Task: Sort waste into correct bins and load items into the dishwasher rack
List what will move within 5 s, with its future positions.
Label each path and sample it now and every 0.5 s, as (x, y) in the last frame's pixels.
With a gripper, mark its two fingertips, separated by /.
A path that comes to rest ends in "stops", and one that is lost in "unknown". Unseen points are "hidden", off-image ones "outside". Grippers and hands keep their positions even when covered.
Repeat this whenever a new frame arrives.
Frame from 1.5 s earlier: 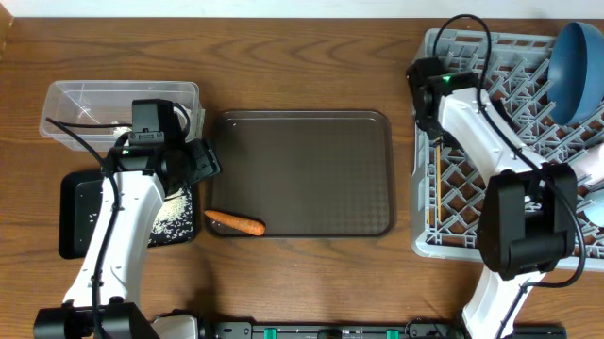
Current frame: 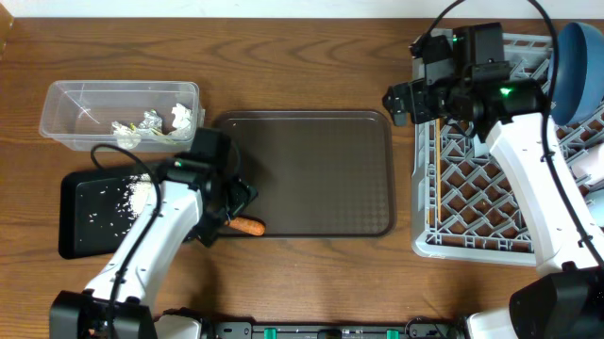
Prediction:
orange carrot: (236, 223) (236, 223) (236, 222) (232, 219) (219, 213) (207, 207) (138, 216) (113, 226) stops
robot's left gripper: (218, 233)/(248, 201) (223, 231)/(245, 201) (227, 229)/(243, 207) (233, 223)/(240, 213) (234, 221)/(239, 215) (203, 203)/(209, 197) (115, 215)/(118, 207) (109, 231)/(111, 224) (108, 235)/(113, 219) (99, 208)/(110, 186) (174, 152)/(209, 146)
robot's right gripper: (385, 102)/(429, 90) (387, 108)/(430, 98) (388, 112)/(430, 101) (389, 112)/(429, 102) (389, 112)/(430, 102) (393, 111)/(435, 101) (394, 112)/(435, 103) (395, 114)/(435, 105) (395, 114)/(436, 105) (395, 112)/(437, 103) (439, 91)/(487, 93)

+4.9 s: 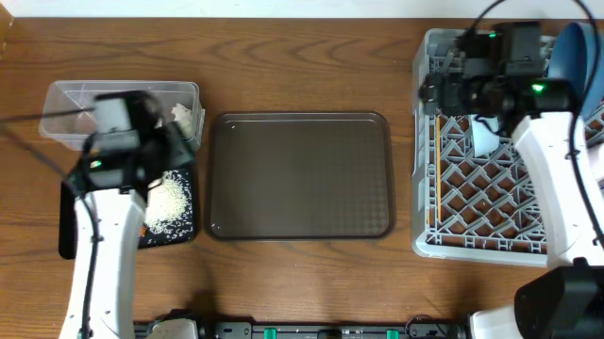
robot's left gripper: (161, 149)/(190, 139) (163, 200)/(211, 193) (147, 200)/(203, 196) (145, 215)/(202, 212) stops
robot's right gripper: (425, 91)/(473, 91) (456, 139)/(505, 149) (461, 166)/(514, 172) (465, 214)/(522, 220) (464, 222)/(520, 228) (463, 211)/(523, 210) (456, 193)/(515, 190) (437, 196)/(490, 189) stops

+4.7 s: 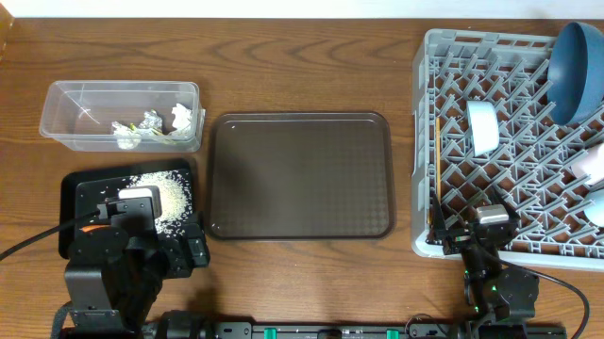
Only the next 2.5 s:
robot's left gripper: (144, 215)/(201, 212) (158, 218)/(209, 215) (164, 190)/(212, 188) stops

